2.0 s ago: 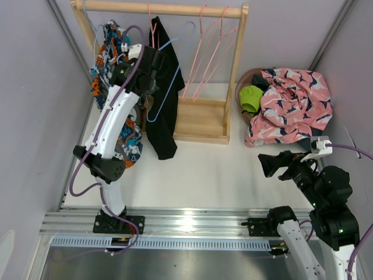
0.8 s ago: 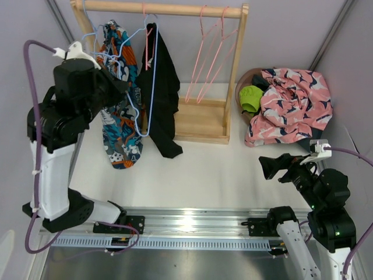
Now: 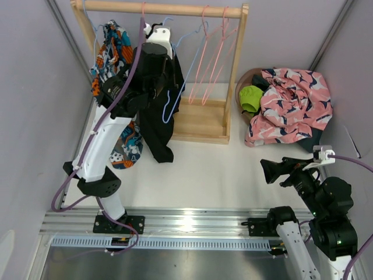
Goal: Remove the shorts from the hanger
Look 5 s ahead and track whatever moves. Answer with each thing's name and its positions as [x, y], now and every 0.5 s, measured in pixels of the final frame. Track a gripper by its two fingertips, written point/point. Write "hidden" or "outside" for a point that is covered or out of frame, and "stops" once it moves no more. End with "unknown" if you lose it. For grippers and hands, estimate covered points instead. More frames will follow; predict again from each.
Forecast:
blue wire hanger: [181, 64] [182, 50] [184, 47] [181, 51] [182, 55] [182, 54] [184, 54] [182, 54] [184, 52] stops
black shorts: [159, 96] [159, 96] [159, 96] [159, 96] [159, 96] [159, 96] [159, 96] [161, 94] [153, 80] [143, 121] [145, 157]
pink wire hanger: [148, 52] [149, 52] [149, 52] [149, 52] [149, 52] [149, 52] [149, 52] [150, 51] [139, 42] [137, 86] [147, 126]
robot's left gripper: [172, 73]/[172, 73] [177, 53]/[177, 53] [176, 44]/[177, 44] [176, 56]/[186, 57] [118, 48]/[147, 48] [132, 58]/[156, 58] [138, 61]/[157, 62] [150, 62]/[150, 62] [137, 49]/[137, 49] [116, 99]/[116, 99] [145, 153]/[145, 153]
robot's right gripper: [263, 159]/[283, 157] [263, 160]/[283, 158] [262, 160]/[283, 158] [262, 161]/[283, 158] [262, 161]/[283, 158] [262, 161]/[283, 158] [262, 161]/[283, 158] [263, 161]/[283, 158] [263, 161]/[283, 158] [253, 159]/[271, 152] [236, 146]/[246, 132]

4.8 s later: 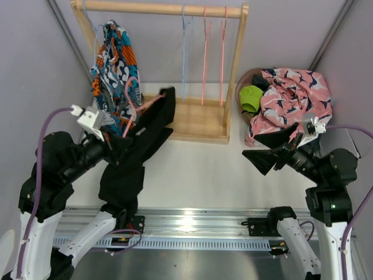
black shorts: [135, 153] [163, 163] [178, 167] [179, 167] [190, 164] [189, 171] [177, 173] [167, 168] [172, 161] [187, 174] [200, 191]
pink wire hanger: [137, 120] [160, 133] [163, 135] [164, 136] [166, 132] [164, 121] [147, 95] [130, 68] [129, 52] [132, 60] [136, 73]
robot's left gripper: [132, 138]/[132, 138] [144, 153]/[144, 153] [146, 158]/[146, 158] [147, 160]/[147, 160] [145, 154]/[145, 154] [141, 148]/[141, 148] [138, 122]/[138, 122] [131, 95]/[131, 95] [133, 68]/[133, 68] [129, 94]/[129, 94] [144, 95]/[144, 95]
robot's right gripper: [244, 150]/[255, 135] [210, 141]/[227, 128] [223, 135]/[244, 125] [223, 134]/[223, 134] [264, 136]/[264, 136] [262, 142]/[262, 142] [227, 156]/[227, 156] [207, 179]/[207, 179] [215, 177]/[215, 177] [223, 179]/[223, 179] [223, 179]/[223, 179]

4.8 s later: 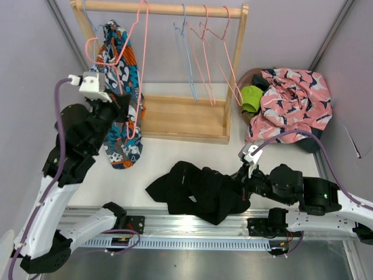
blue wire hanger: [185, 54] [200, 53] [198, 53] [199, 54] [201, 53] [199, 52] [199, 52] [193, 52] [198, 54] stops
black shorts: [199, 191] [201, 190] [201, 190] [203, 190] [203, 190] [203, 189] [221, 164] [268, 106] [279, 89] [272, 108] [275, 106]
pink wire hanger: [125, 70] [150, 78] [147, 72] [150, 50] [154, 39] [155, 42] [152, 50] stops
robot's left gripper: [131, 94]/[131, 94] [150, 99]/[150, 99] [135, 106]/[135, 106] [148, 55]/[148, 55] [153, 50]/[153, 50] [155, 57]/[159, 57] [136, 84]/[159, 87] [121, 108]/[144, 113] [109, 113]/[134, 118] [81, 80]/[112, 77] [70, 62]/[97, 55]
robot's right gripper: [222, 180]/[222, 180] [227, 176]/[227, 176] [229, 175]/[229, 175] [235, 176]/[235, 176] [235, 176]/[235, 176] [233, 177]/[233, 177] [240, 135]/[240, 135] [301, 35]/[301, 35] [334, 18]/[335, 18] [281, 108]/[299, 118] [261, 135]/[282, 139]

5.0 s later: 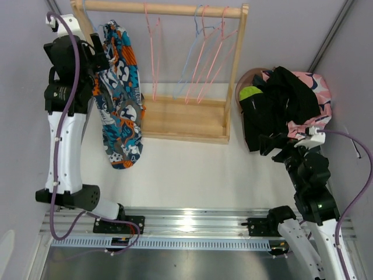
teal and orange patterned shorts: [118, 96] [118, 95] [119, 97] [115, 108] [116, 124] [137, 151] [161, 167] [175, 171] [182, 169] [188, 169] [197, 167]
blue wire hanger: [100, 52] [100, 52] [95, 51] [92, 59] [95, 87] [132, 130] [153, 147] [160, 150] [165, 150] [167, 147] [154, 116]
robot's left gripper: [70, 62]/[97, 55] [80, 62]/[101, 56] [103, 56]/[103, 56] [89, 51]/[89, 51] [97, 107]/[97, 107] [135, 152]/[135, 152] [146, 169]/[146, 169] [147, 171]/[147, 171] [147, 165]/[147, 165] [147, 163]/[147, 163] [144, 158]/[144, 158]
robot's right gripper: [261, 135]/[281, 139] [247, 142]/[266, 144] [249, 145]/[268, 147] [249, 148]/[268, 149] [235, 139]/[252, 134] [216, 138]/[232, 127] [214, 139]/[230, 126] [219, 131]/[219, 131] [264, 121]/[264, 121] [266, 120]/[266, 120] [271, 125]/[271, 125]

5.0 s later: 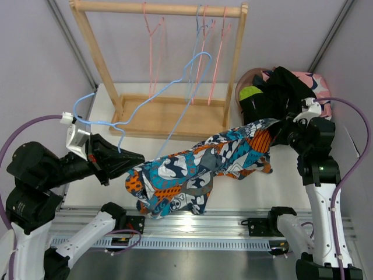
teal and orange patterned shorts: [198, 167] [182, 178] [186, 187] [252, 102] [279, 102] [280, 107] [281, 112] stops
blue wire hanger: [153, 112] [123, 86] [97, 73] [93, 101] [111, 113] [116, 91] [120, 66] [131, 51] [136, 49] [137, 50] [141, 49]
robot's left gripper: [144, 159]/[144, 159] [135, 131]/[135, 131] [123, 95]/[123, 95] [112, 128]/[112, 128] [123, 136]/[123, 136] [125, 121]/[125, 121] [119, 83]/[119, 83] [140, 49]/[140, 49] [143, 60]/[147, 60] [117, 73]/[141, 72] [93, 128]/[117, 137]
robot's right gripper: [270, 125]/[270, 125] [239, 140]/[239, 140] [211, 145]/[211, 145] [300, 12]/[300, 12] [336, 20]/[337, 21] [276, 103]/[294, 113] [266, 119]/[287, 120] [247, 142]/[265, 137] [248, 143]/[266, 138] [249, 146]/[266, 141] [260, 107]/[280, 99]

